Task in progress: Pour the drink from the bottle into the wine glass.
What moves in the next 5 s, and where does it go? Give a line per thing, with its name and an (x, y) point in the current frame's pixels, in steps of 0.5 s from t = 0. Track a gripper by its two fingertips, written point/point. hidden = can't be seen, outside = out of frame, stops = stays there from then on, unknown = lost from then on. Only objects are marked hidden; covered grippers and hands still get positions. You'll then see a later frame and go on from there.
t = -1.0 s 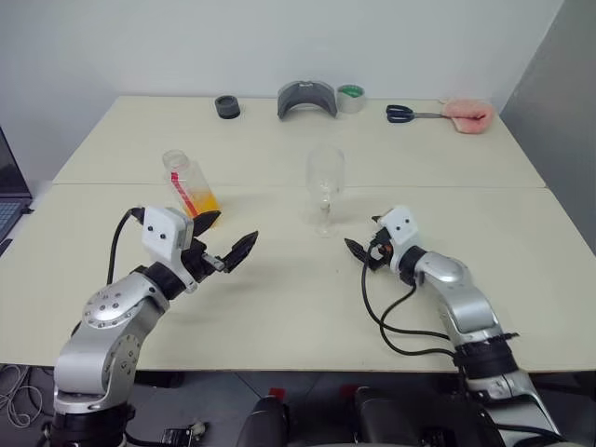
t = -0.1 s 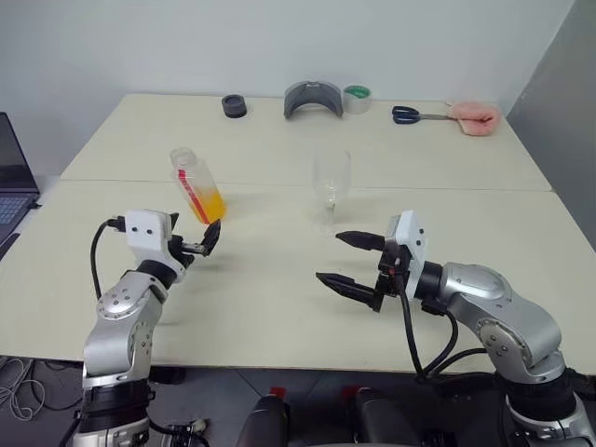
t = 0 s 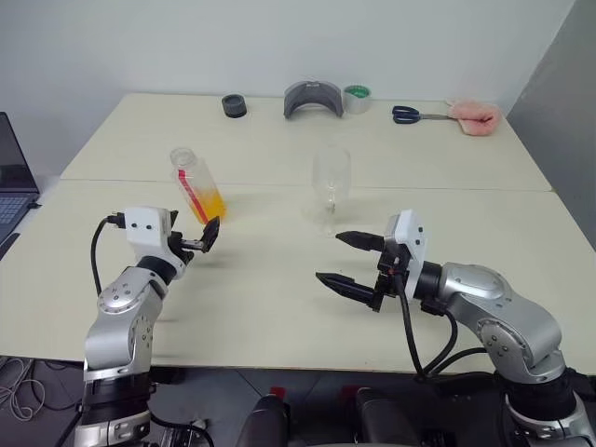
clear plastic bottle with red label: (198, 186) (198, 186) (198, 186) (197, 187) (229, 162) (268, 134) (288, 120) (292, 114) (295, 109) (297, 103) (297, 96)
left gripper: (178, 210)/(219, 216) (169, 197)/(208, 202) (174, 183)/(214, 189) (177, 176)/(211, 181) (214, 149)/(248, 158) (259, 118)/(290, 138) (286, 102)/(305, 132) (305, 98)/(302, 130) (311, 92)/(304, 125) (314, 86)/(306, 120) (316, 77)/(308, 113)
right gripper: (335, 236)/(316, 274) (333, 232)/(313, 270) (335, 231)/(315, 269) (336, 229)/(315, 267) (367, 193)/(338, 228) (389, 168)/(355, 199) (394, 165)/(358, 194) (391, 171)/(355, 199) (388, 176)/(352, 204) (385, 180)/(350, 208) (384, 181)/(350, 209)

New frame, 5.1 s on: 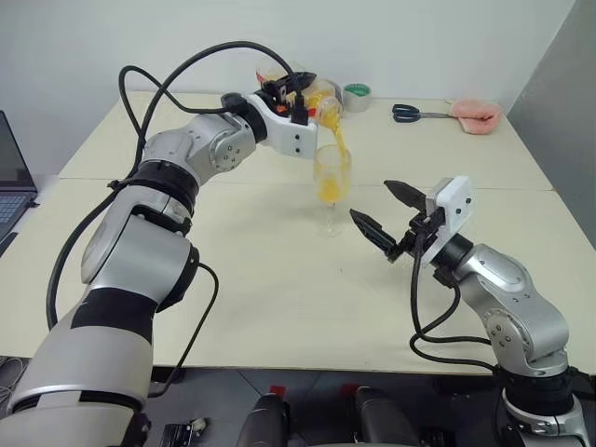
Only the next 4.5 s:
clear plastic bottle with red label: (297, 95) (293, 90) (287, 86) (284, 81) (284, 91) (284, 100) (265, 113) (211, 173) (206, 183) (208, 182)
left gripper: (317, 75)/(308, 112) (313, 71)/(305, 108) (305, 71)/(300, 105) (304, 64)/(298, 102) (300, 71)/(298, 107) (295, 77)/(299, 112) (259, 97)/(287, 117) (193, 160)/(226, 165) (185, 177)/(227, 183) (188, 186)/(229, 192)
right gripper: (384, 182)/(350, 210) (393, 174)/(359, 203) (399, 170)/(364, 201) (399, 171)/(363, 201) (392, 174)/(358, 204) (386, 178)/(352, 207) (360, 195)/(331, 232) (304, 206)/(281, 245) (296, 203)/(272, 242) (304, 206)/(279, 244)

